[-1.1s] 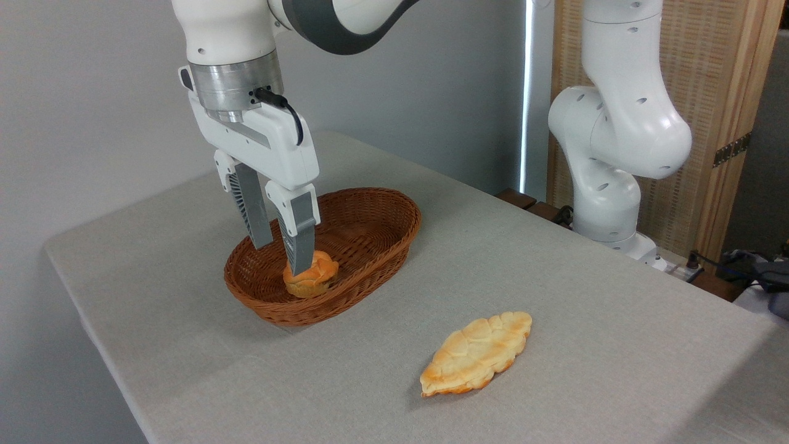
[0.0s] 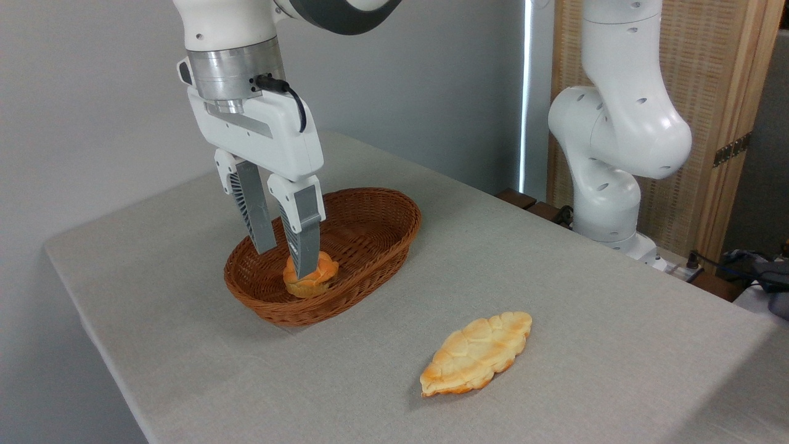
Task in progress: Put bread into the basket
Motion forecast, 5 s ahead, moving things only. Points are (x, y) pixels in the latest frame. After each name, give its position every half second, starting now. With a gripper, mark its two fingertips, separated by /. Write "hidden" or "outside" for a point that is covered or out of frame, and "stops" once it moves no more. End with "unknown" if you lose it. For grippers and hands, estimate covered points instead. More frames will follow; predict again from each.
robot gripper: (306, 276)/(265, 250) (330, 281)/(287, 258) (412, 331)/(359, 306) (454, 398)/(420, 366) (460, 412)/(430, 370) (456, 409)/(432, 368) (449, 401)/(435, 374) (448, 398)/(435, 375) (446, 397)/(435, 376) (444, 395)/(436, 377) (436, 373)/(430, 356)

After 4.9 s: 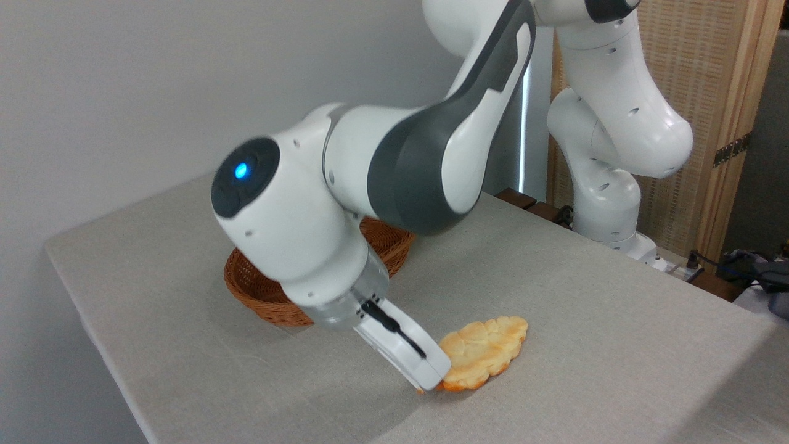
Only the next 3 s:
long golden croissant bread: (473, 353) (446, 321) (428, 232) (369, 193) (317, 174) (293, 229) (285, 241)
robot gripper: (440, 386)/(433, 369) (418, 319)/(418, 303) (393, 223)/(394, 208) (337, 180)/(335, 168) (293, 149)/(284, 136) (297, 164)/(270, 140) (307, 210)/(270, 180)

